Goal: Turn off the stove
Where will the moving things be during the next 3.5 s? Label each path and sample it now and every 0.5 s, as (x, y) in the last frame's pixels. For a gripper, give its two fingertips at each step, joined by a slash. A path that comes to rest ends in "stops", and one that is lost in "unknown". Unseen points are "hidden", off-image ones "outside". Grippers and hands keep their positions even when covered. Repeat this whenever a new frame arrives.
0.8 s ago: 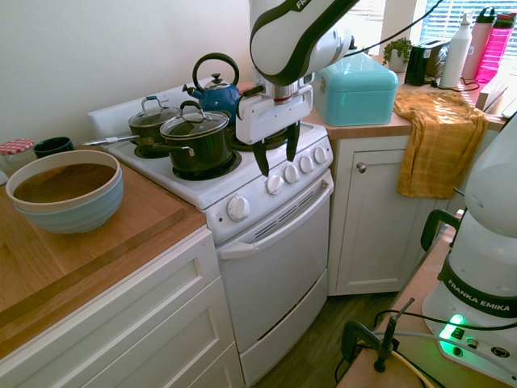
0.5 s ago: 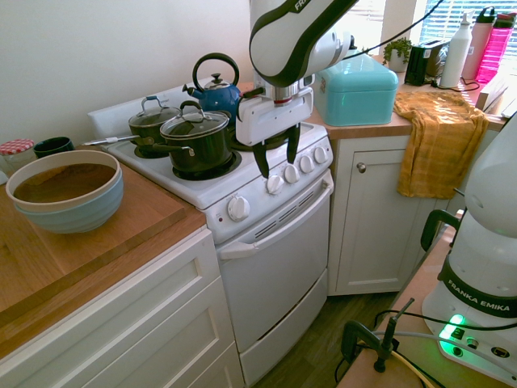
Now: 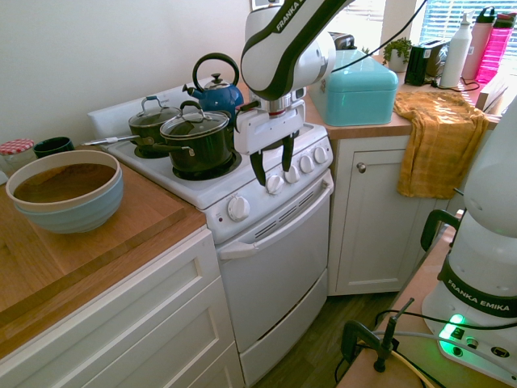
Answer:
robot gripper: (263, 185)/(286, 171) (268, 184)/(285, 173) (272, 184)/(284, 175) (277, 182)/(283, 178) (278, 181)/(281, 179) (279, 181)/(280, 179) (282, 184)/(284, 182) (286, 189)/(288, 188)

